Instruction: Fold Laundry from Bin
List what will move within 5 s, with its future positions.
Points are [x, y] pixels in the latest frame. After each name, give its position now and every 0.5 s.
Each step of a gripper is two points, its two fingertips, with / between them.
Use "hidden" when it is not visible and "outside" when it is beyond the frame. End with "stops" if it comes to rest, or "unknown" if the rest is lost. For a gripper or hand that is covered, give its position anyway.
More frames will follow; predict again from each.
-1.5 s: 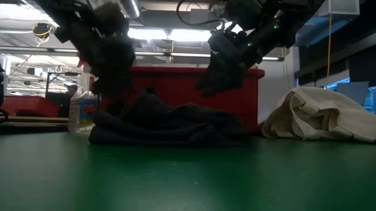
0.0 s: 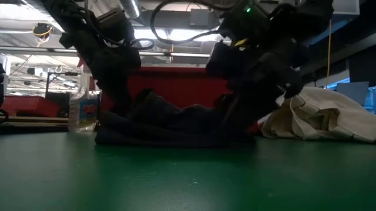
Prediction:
dark navy garment: [172, 125] [175, 125] [175, 125] [176, 125] [177, 125] [181, 126] [184, 127] [188, 129] [191, 130] stops
left gripper: [128, 116]/[122, 118] [135, 114]/[130, 116] [132, 115]/[127, 117] [138, 113]/[133, 115] [145, 111]/[140, 114] [152, 108]/[144, 112] [159, 105]/[148, 110] [151, 114]/[143, 118] [154, 97]/[148, 101] [139, 109]/[134, 111] [137, 122]/[132, 125]
right gripper: [215, 129]/[223, 135] [210, 136]/[223, 141] [210, 136]/[223, 141] [213, 137]/[226, 142] [215, 138]/[228, 142] [199, 118]/[209, 123] [183, 98]/[190, 103] [193, 114]/[199, 119] [202, 101]/[206, 103] [224, 107]/[229, 108] [231, 112]/[237, 114]

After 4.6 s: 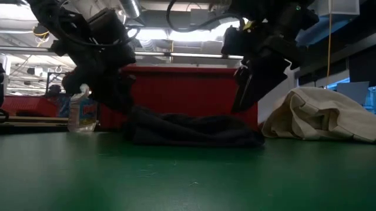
dark navy garment: [192, 130] [193, 129] [195, 125] [201, 119] [203, 122] [204, 125] [207, 126] [224, 124] [249, 117] [247, 128] [237, 127]
left gripper: [134, 114]/[129, 116] [138, 123]/[132, 127] [156, 102]/[151, 107] [166, 88]/[162, 93] [169, 86]/[165, 90] [165, 88]/[161, 92] [141, 104]/[138, 106] [134, 123]/[127, 124] [160, 92]/[156, 96] [156, 108]/[152, 110] [146, 103]/[142, 105]
right gripper: [231, 111]/[236, 112] [231, 112]/[237, 114] [238, 107]/[243, 110] [238, 107]/[243, 110] [239, 99]/[244, 101] [238, 92]/[242, 95] [236, 100]/[242, 106] [263, 118]/[273, 123] [258, 75]/[262, 77] [269, 95]/[272, 96] [258, 87]/[261, 89]

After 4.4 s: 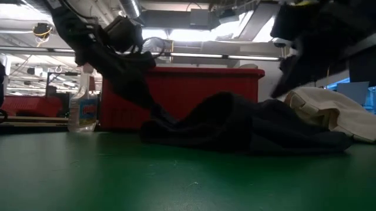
dark navy garment: [249, 128] [239, 127] [230, 127] [226, 127] [226, 129] [229, 131] [235, 131] [240, 130] [244, 129] stops
left gripper: [157, 109]/[153, 111] [148, 104]/[144, 106] [138, 98]/[135, 100] [147, 96]/[141, 99] [159, 108]/[150, 112] [166, 121]/[156, 126] [170, 123]/[161, 127] [174, 122]/[166, 127] [176, 120]/[170, 125] [177, 119]/[172, 124] [179, 114]/[174, 119]
right gripper: [271, 96]/[274, 98] [260, 89]/[264, 91] [249, 81]/[253, 83] [242, 87]/[247, 88] [237, 104]/[245, 106] [234, 116]/[242, 118] [233, 115]/[240, 118] [233, 114]/[238, 117] [228, 102]/[233, 105] [229, 116]/[236, 120] [238, 131]/[246, 135]

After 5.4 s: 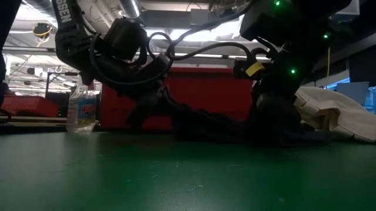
dark navy garment: [246, 126] [247, 124] [261, 108] [264, 103] [263, 111] [262, 118] [261, 125] [261, 128] [265, 131] [275, 133] [284, 134]
left gripper: [181, 108]/[176, 113] [183, 105]/[179, 110] [207, 74]/[203, 78] [220, 62]/[216, 66] [212, 82]/[208, 85] [204, 101]/[199, 104] [199, 110]/[194, 113] [205, 102]/[200, 104] [196, 121]/[190, 123] [185, 112]/[181, 115] [193, 99]/[190, 102]
right gripper: [246, 131]/[254, 135] [244, 123]/[251, 127] [260, 79]/[266, 81] [268, 63]/[274, 66] [264, 78]/[270, 81] [260, 93]/[265, 95] [254, 99]/[259, 104] [250, 101]/[257, 108] [259, 127]/[268, 131] [259, 109]/[267, 114] [252, 80]/[258, 85]

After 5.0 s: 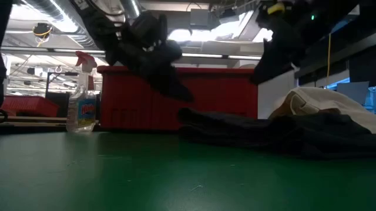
dark navy garment: [283, 134] [298, 134] [313, 134] [314, 134] [328, 131] [337, 131] stops
left gripper: [193, 98]/[190, 101] [192, 106]/[189, 108] [190, 113]/[188, 115] [195, 100]/[192, 102] [188, 107]/[186, 109] [188, 107]/[186, 110] [188, 102]/[185, 105] [175, 66]/[172, 72] [163, 31]/[158, 40] [159, 33]/[153, 39] [156, 37]/[149, 41]
right gripper: [250, 79]/[256, 84] [279, 85]/[285, 89] [308, 90]/[314, 93] [274, 115]/[281, 118] [291, 124]/[299, 126] [346, 101]/[352, 104] [307, 122]/[314, 125] [281, 91]/[288, 95] [254, 60]/[263, 66] [224, 62]/[232, 68] [193, 68]/[200, 73]

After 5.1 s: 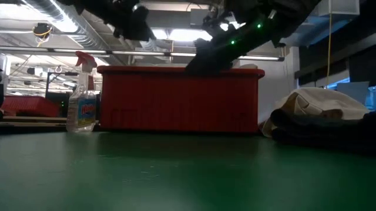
beige garment: [242, 75] [242, 75] [242, 75] [242, 75] [242, 75] [242, 75] hidden [228, 70] [219, 48] [210, 25] [205, 18]
left gripper: [156, 38]/[148, 41] [157, 45]/[148, 47] [157, 45]/[148, 47] [157, 45]/[148, 47] [157, 45]/[148, 47] [157, 45]/[148, 47] [157, 45]/[148, 47] [159, 43]/[150, 47] [158, 36]/[151, 42] [158, 29]/[151, 37] [155, 25]/[149, 33]
right gripper: [185, 69]/[192, 74] [198, 49]/[207, 52] [237, 60]/[248, 59] [247, 68]/[257, 69] [248, 66]/[257, 68] [240, 69]/[248, 70] [234, 70]/[240, 72] [227, 58]/[230, 59] outside outside outside

